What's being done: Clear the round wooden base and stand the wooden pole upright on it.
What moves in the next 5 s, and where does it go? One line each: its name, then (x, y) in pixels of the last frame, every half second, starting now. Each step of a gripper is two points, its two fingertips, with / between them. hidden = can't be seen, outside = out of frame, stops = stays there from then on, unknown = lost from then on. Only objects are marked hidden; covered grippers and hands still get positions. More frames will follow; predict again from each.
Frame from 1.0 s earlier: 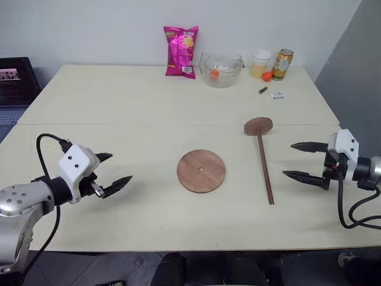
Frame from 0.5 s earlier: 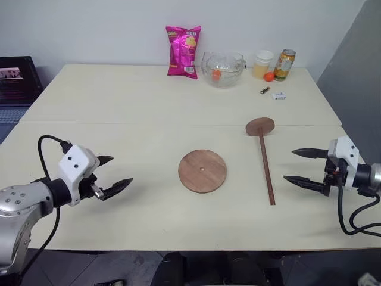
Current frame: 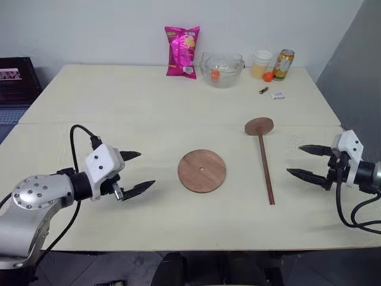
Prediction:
wooden pole with round top: (263, 150) (263, 150) (263, 150) (263, 150) (263, 150) (257, 146) (225, 104) (198, 111) (198, 118) (196, 124) (196, 127)
left gripper: (141, 154)/(155, 181) (174, 161)/(183, 191) (189, 161)/(198, 192) (201, 154)/(212, 185) (200, 157)/(210, 188) (196, 160)/(207, 190) (163, 158)/(175, 186) (154, 163)/(166, 191) (158, 164)/(168, 193) stops
right gripper: (299, 147)/(286, 170) (287, 147)/(271, 162) (268, 149)/(253, 157) (263, 149)/(251, 157) (264, 153)/(255, 160) (260, 150)/(254, 155) (217, 118)/(212, 123) (186, 123)/(183, 129) (188, 127)/(185, 134) (188, 132)/(185, 139) (189, 135)/(186, 141)

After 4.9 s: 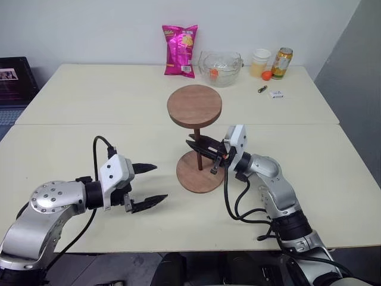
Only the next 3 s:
right gripper: (189, 135)/(186, 141) (188, 138)/(185, 144) (188, 135)/(185, 141) (191, 137)/(188, 143) (194, 139)/(191, 144) (201, 150)/(195, 159) (206, 146)/(196, 165)

